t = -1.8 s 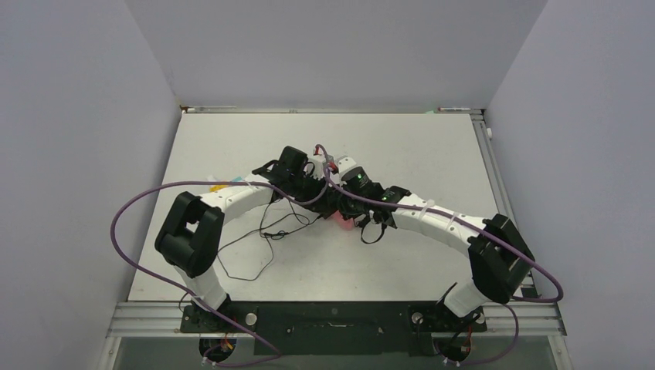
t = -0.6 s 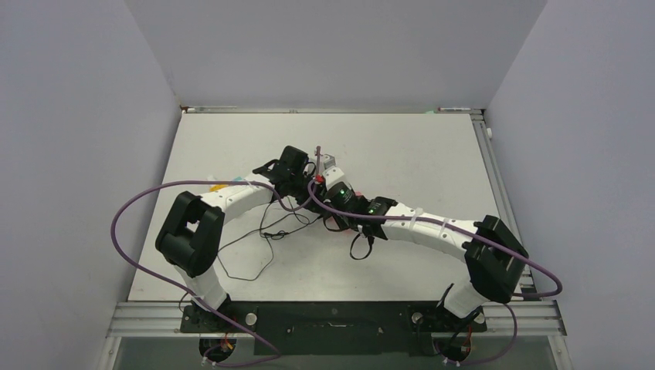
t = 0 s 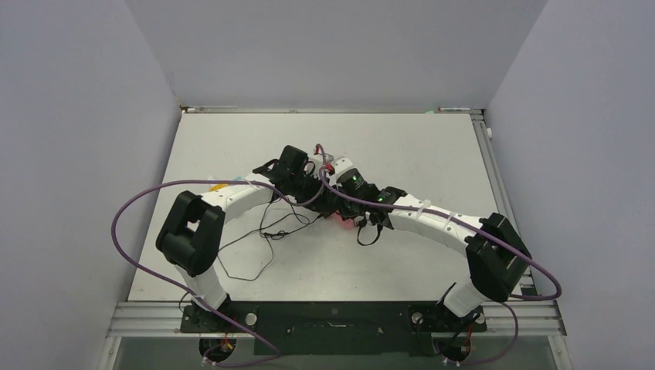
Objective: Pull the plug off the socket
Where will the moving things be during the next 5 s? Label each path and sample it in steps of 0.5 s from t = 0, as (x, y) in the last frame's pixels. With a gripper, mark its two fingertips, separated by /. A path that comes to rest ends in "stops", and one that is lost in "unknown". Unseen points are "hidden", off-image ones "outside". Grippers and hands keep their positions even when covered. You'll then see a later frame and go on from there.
pink triangular power socket: (339, 208) (339, 208) (339, 207) (339, 206) (341, 205) (338, 206) (336, 206) (335, 205) (330, 198) stops
black adapter with looped cord: hidden (345, 205) (344, 205) hidden hidden hidden (344, 205) (344, 205) (351, 202) (399, 192) (406, 193)
robot's left gripper: (325, 208)/(330, 211) (324, 206)/(330, 209) (324, 206)/(329, 209) (323, 206)/(328, 209) (323, 207)/(328, 210) (323, 206)/(328, 209) (322, 206)/(327, 209) (321, 206)/(326, 209) (319, 205)/(325, 208) (317, 203)/(323, 204) (311, 205)/(328, 208)
robot's right gripper: (339, 209)/(345, 205) (341, 204)/(347, 201) (339, 207)/(345, 204) (335, 211)/(341, 207) (335, 213)/(341, 209) (337, 207)/(343, 204) (338, 205)/(344, 203) (337, 205)/(342, 203) (343, 203)/(349, 200) (410, 180)/(417, 180) (407, 198)/(421, 200)

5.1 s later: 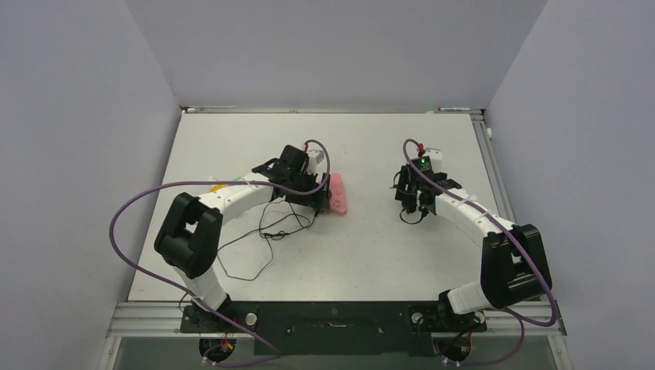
black adapter with long cord: (321, 199) (321, 199) (321, 199) hidden hidden hidden hidden hidden hidden (339, 197) (338, 199)
small black plug with bundled cord: hidden (312, 188) (312, 188) hidden hidden hidden hidden hidden hidden (323, 198) (322, 201)
robot's left gripper: (309, 203)/(329, 207) (290, 179)/(313, 181) (276, 174)/(300, 174) (274, 173)/(299, 174) (274, 173)/(299, 174) (274, 173)/(299, 174) (281, 176)/(305, 178) (283, 178)/(306, 179) (291, 178)/(312, 179) (310, 181)/(324, 181) (317, 180)/(325, 181)
robot's right gripper: (402, 195)/(424, 199) (376, 190)/(405, 192) (305, 217)/(332, 215) (311, 204)/(338, 204) (310, 200)/(338, 199) (332, 202)/(347, 201) (337, 194)/(355, 189) (334, 199)/(346, 195) (344, 207)/(351, 204) (335, 205)/(343, 201) (335, 205)/(342, 201)

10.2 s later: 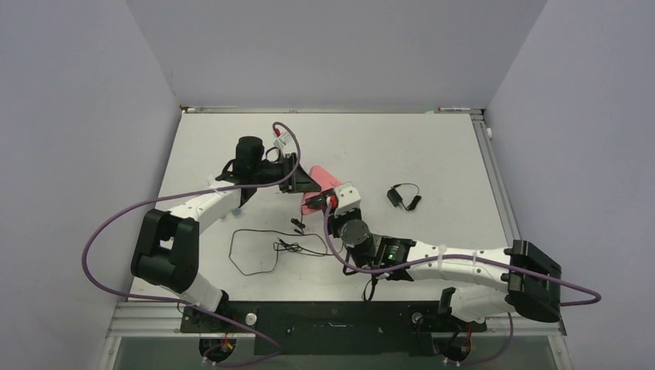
pink triangular power socket: (322, 189) (301, 179) (280, 169) (259, 159) (259, 158) (264, 160) (280, 166) (296, 172) (299, 175) (307, 181) (315, 191)
black adapter with long cord: (331, 200) (352, 183) (373, 167) (394, 150) (391, 177) (386, 199) (388, 204) (400, 203) (399, 204) (399, 204) hidden
small black plug with bundled cord: (314, 202) (297, 191) (280, 179) (262, 167) (262, 167) (266, 168) (280, 176) (293, 183) (297, 185) (304, 191) (314, 202)
robot's left gripper: (318, 189)/(320, 189) (314, 186)/(317, 185) (309, 182)/(312, 181) (255, 158)/(259, 156) (254, 158)/(257, 155) (258, 158)/(261, 156) (281, 167)/(284, 166) (291, 173)/(294, 171) (293, 174)/(296, 172) (301, 179)/(304, 178) (318, 193)/(322, 192)
robot's right gripper: (326, 206)/(335, 203) (336, 192)/(344, 189) (339, 193)/(347, 190) (390, 141)/(400, 141) (401, 162)/(411, 162) (373, 202)/(381, 202) (385, 203)/(392, 204) (390, 200)/(404, 203) (390, 196)/(414, 202) (375, 183)/(401, 182) (307, 209)/(333, 203)

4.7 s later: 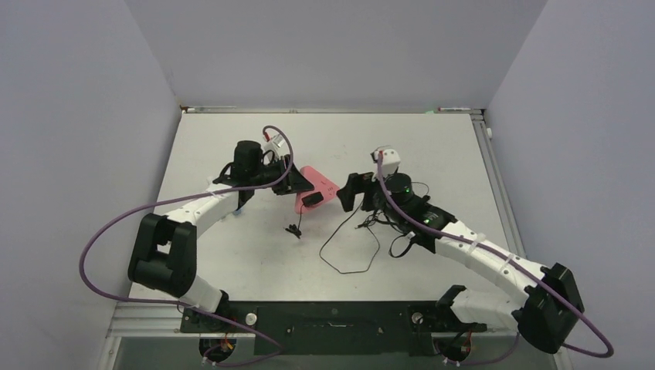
pink triangular power socket: (314, 189) (315, 193) (316, 196) (314, 193) (312, 190) (310, 190) (307, 190) (305, 190) stops
robot's left gripper: (310, 188)/(314, 187) (319, 196)/(323, 196) (315, 197)/(320, 196) (312, 190)/(316, 190) (307, 187)/(312, 188) (304, 189)/(309, 189) (301, 189)/(306, 189) stops
robot's right gripper: (337, 192)/(363, 186) (305, 212)/(331, 208) (310, 203)/(334, 206) (315, 199)/(333, 205) (314, 196)/(326, 203) (311, 198)/(317, 202) stops

